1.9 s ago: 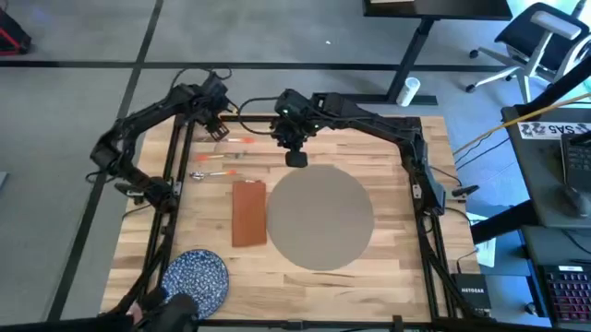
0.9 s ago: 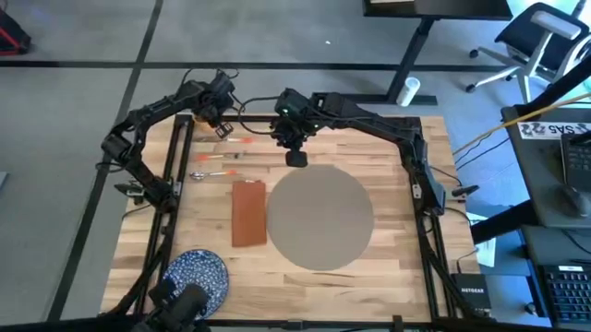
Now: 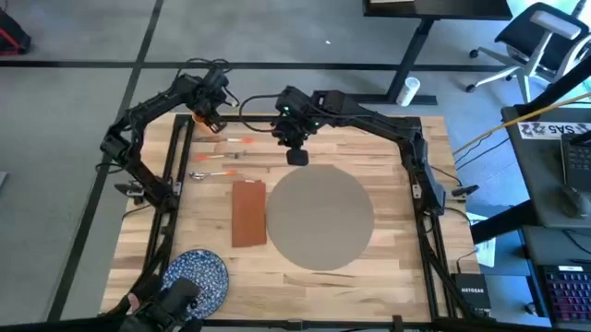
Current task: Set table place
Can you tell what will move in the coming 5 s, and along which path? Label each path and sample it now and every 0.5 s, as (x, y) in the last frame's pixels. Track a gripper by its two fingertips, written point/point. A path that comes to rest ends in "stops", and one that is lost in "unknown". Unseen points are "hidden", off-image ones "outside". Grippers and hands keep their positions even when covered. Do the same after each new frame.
orange cup: (203, 123) hidden hidden hidden hidden hidden hidden (275, 135) (281, 139) (280, 139) hidden
left gripper: (199, 122)/(209, 113) (199, 125)/(209, 117) (199, 125)/(206, 120) (201, 124)/(206, 120) (217, 124)/(222, 120) (235, 126)/(239, 122) (253, 128)/(258, 125) (267, 132)/(271, 128) (274, 136)/(278, 132) (273, 136)/(278, 132) (270, 139)/(275, 136)
right gripper: (278, 143)/(273, 132) (278, 143)/(273, 132) (277, 143)/(272, 132) (277, 143)/(272, 132) (298, 123)/(295, 109) (317, 114)/(316, 96) (333, 121)/(331, 98) (342, 125)/(341, 99) stops

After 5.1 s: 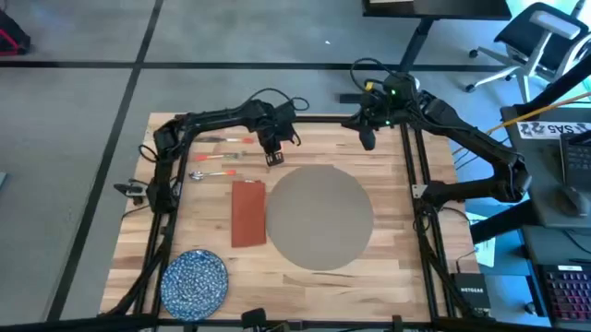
left gripper: (270, 140)/(274, 136) (270, 140)/(275, 136) (268, 141)/(277, 137) (268, 139)/(280, 135) (266, 135)/(281, 130) (261, 130)/(280, 123) (257, 126)/(278, 119) (255, 125)/(275, 115) (253, 123)/(272, 111) (251, 137)/(269, 129) (248, 140)/(263, 132)
right gripper: (342, 125)/(340, 99) (342, 125)/(340, 99) (342, 125)/(340, 99) (342, 126)/(340, 99) (339, 127)/(340, 99) (334, 127)/(340, 99) (325, 128)/(332, 103) (314, 129)/(318, 111) (303, 130)/(305, 118) (299, 131)/(305, 117) (293, 142)/(295, 129)

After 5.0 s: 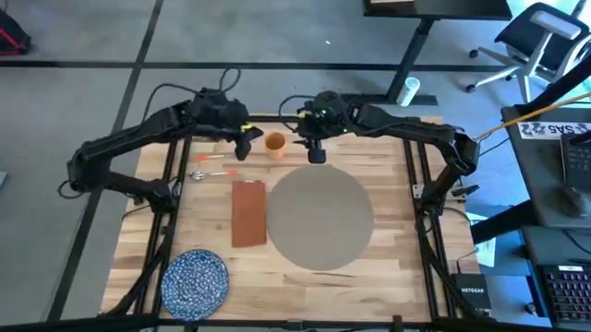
orange cup: (275, 146) (275, 146) (275, 146) (275, 146) (275, 146) (277, 145) (281, 137) (283, 130) (283, 133) (286, 137) (306, 141)
left gripper: (248, 140)/(263, 132) (235, 143)/(248, 135) (235, 147)/(248, 139) (233, 150)/(247, 142) (233, 150)/(247, 143) (233, 150)/(247, 143) (233, 150)/(247, 143) (233, 150)/(247, 143) (234, 149)/(248, 141) stops
right gripper: (293, 142)/(295, 129) (288, 146)/(286, 134) (280, 150)/(277, 138) (279, 151)/(275, 141) (279, 149)/(276, 143) (281, 147)/(278, 142) (284, 139)/(282, 134) (287, 131)/(285, 127) (288, 134)/(286, 129) (293, 139)/(292, 133) (311, 143)/(310, 138)

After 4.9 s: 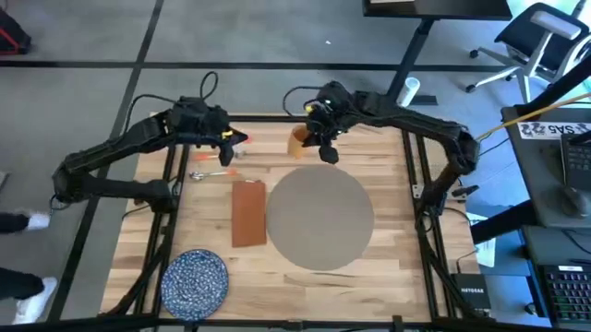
orange cup: (298, 141) (338, 138) hidden hidden hidden hidden hidden hidden hidden hidden hidden
right gripper: (304, 144)/(303, 138) (342, 141)/(341, 136) (354, 148)/(353, 142) (357, 150)/(356, 144) (358, 150)/(357, 145) (358, 153)/(357, 148) stops

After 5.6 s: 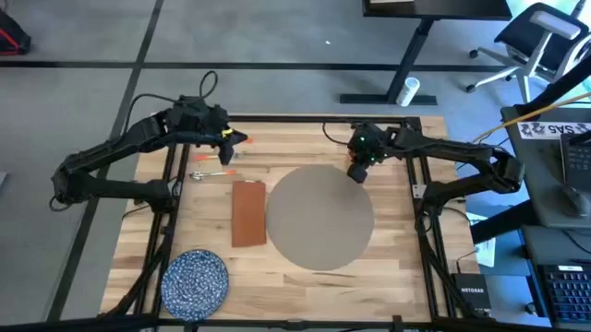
left gripper: (234, 145)/(248, 137) (233, 146)/(247, 139) (232, 148)/(246, 140) (221, 148)/(235, 140) (218, 145)/(235, 133) (220, 143)/(236, 132) (222, 144)/(237, 135) (220, 149)/(233, 139) (218, 157)/(227, 146) (218, 160)/(225, 150) (219, 160)/(225, 151)
right gripper: (360, 158)/(358, 148) (357, 158)/(356, 146) (355, 158)/(354, 144) (333, 147)/(337, 136) (321, 136)/(326, 127) (315, 136)/(319, 127) stops

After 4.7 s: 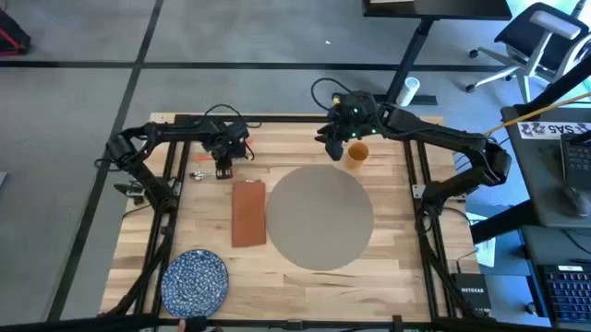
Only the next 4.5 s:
fork with orange handle: (221, 156) (221, 156) (221, 156) (219, 156) (219, 154) (218, 154) (217, 155) (219, 159) (235, 152) (251, 191)
left gripper: (218, 160)/(225, 150) (220, 160)/(224, 151) (220, 158)/(223, 154) (218, 157)/(220, 153) (218, 155)/(220, 152) (217, 156)/(219, 152) (216, 157)/(218, 153) (218, 160)/(220, 156) (233, 153)/(236, 152) (251, 185)/(255, 185)
right gripper: (314, 138)/(318, 130) (315, 141)/(319, 133) (316, 141)/(319, 133) (317, 143)/(320, 134) (317, 144)/(320, 135) (318, 144)/(320, 136) (318, 144)/(320, 136) (318, 144)/(320, 136) (320, 147)/(323, 137) (333, 143)/(335, 135)

